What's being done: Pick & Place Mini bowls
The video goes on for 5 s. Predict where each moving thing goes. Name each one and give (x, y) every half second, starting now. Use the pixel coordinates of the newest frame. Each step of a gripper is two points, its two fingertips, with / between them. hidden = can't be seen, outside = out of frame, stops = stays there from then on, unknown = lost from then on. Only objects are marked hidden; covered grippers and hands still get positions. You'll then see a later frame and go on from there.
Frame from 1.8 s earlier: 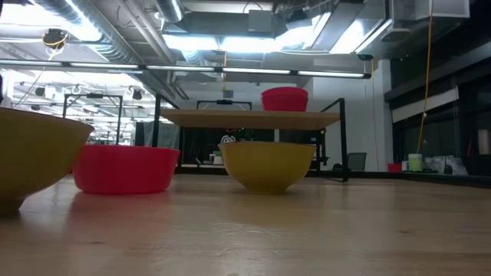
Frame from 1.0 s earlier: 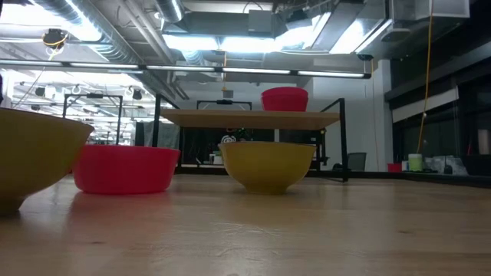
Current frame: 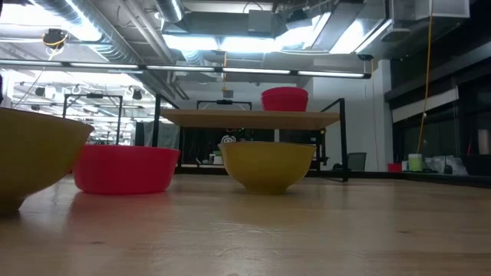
yellow bowl: hidden hidden hidden (250, 0) (234, 24) (215, 53) (218, 81) (220, 95) (216, 97) stops
left gripper: outside outside outside outside (213, 17)/(216, 17) (210, 42)/(211, 43) (214, 72)/(215, 73) (215, 88)/(216, 89) (215, 91)/(215, 92) stops

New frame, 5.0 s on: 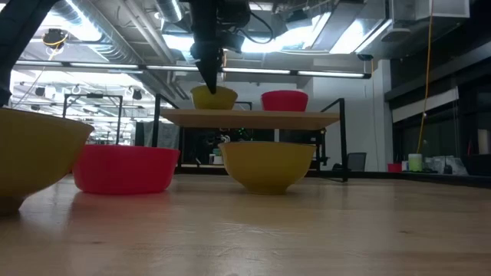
left gripper: (213, 94)/(214, 95) (209, 81)/(211, 82) (205, 67)/(208, 69) outside outside (169, 13)/(173, 20) (150, 44)/(154, 49) (126, 84)/(130, 84) (116, 120)/(122, 121) (106, 157)/(113, 157) (110, 162)/(114, 161)

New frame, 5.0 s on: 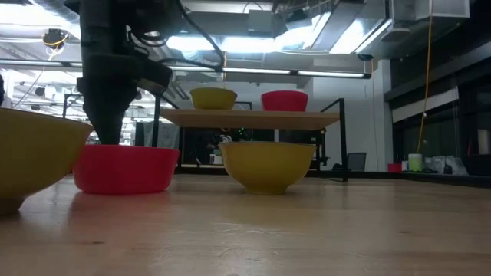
red bowl: (124, 169) (124, 169) (125, 162) (125, 156) (132, 140) (164, 90) (197, 40) (221, 3) (213, 20) (205, 35) (201, 44)
left gripper: (110, 162)/(114, 161) (113, 163)/(115, 163) (117, 157)/(119, 156) (121, 151)/(123, 150) (129, 137)/(131, 136) (151, 93)/(154, 92) (174, 49)/(176, 48) (191, 17)/(193, 16) (186, 33)/(188, 32) (182, 48)/(184, 46) (182, 55)/(184, 54)

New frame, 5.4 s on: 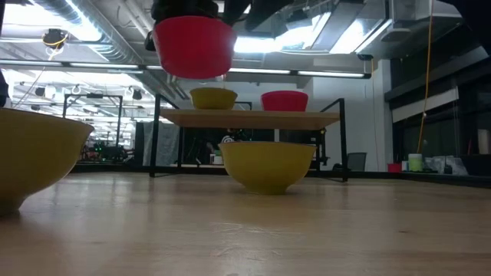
red bowl: (195, 47) (189, 47) (187, 50) (185, 53) (191, 62) (200, 49) (205, 44) (204, 41) (204, 35) (201, 29) (200, 22)
left gripper: (180, 54)/(183, 53) (180, 52)/(182, 51) (178, 55)/(181, 53) (177, 58)/(180, 56) (185, 65)/(187, 63) (186, 59)/(188, 57) (188, 60)/(191, 57) (189, 59)/(193, 54) (185, 64)/(203, 49) (176, 57)/(205, 39) (181, 48)/(208, 29)
right gripper: (226, 28)/(248, 30) (234, 40)/(257, 41) (243, 42)/(266, 43) (252, 45)/(276, 46) (232, 39)/(253, 40) (224, 39)/(241, 40) (227, 33)/(238, 36) (232, 32)/(237, 34) (232, 30)/(236, 32) (228, 27)/(231, 29) (227, 21)/(230, 22)

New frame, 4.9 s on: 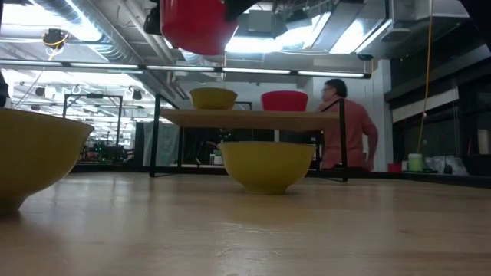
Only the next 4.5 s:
red bowl: (198, 21) (209, 28) (224, 42) (238, 52) (251, 51) (261, 43) (272, 51) (281, 67) (280, 75) (280, 84)
left gripper: (180, 48)/(208, 29) (182, 48)/(207, 30) (171, 37)/(186, 27) (155, 33)/(163, 27) (139, 41)/(143, 35) (145, 51)/(149, 44) outside outside outside outside
right gripper: (225, 20)/(228, 21) (236, 25)/(239, 26) (251, 35)/(254, 37) (264, 42)/(266, 43) (273, 41)/(276, 42) (278, 34)/(280, 35) (284, 42)/(286, 42) (290, 58)/(291, 58) (288, 67)/(290, 67) (287, 77)/(288, 77)

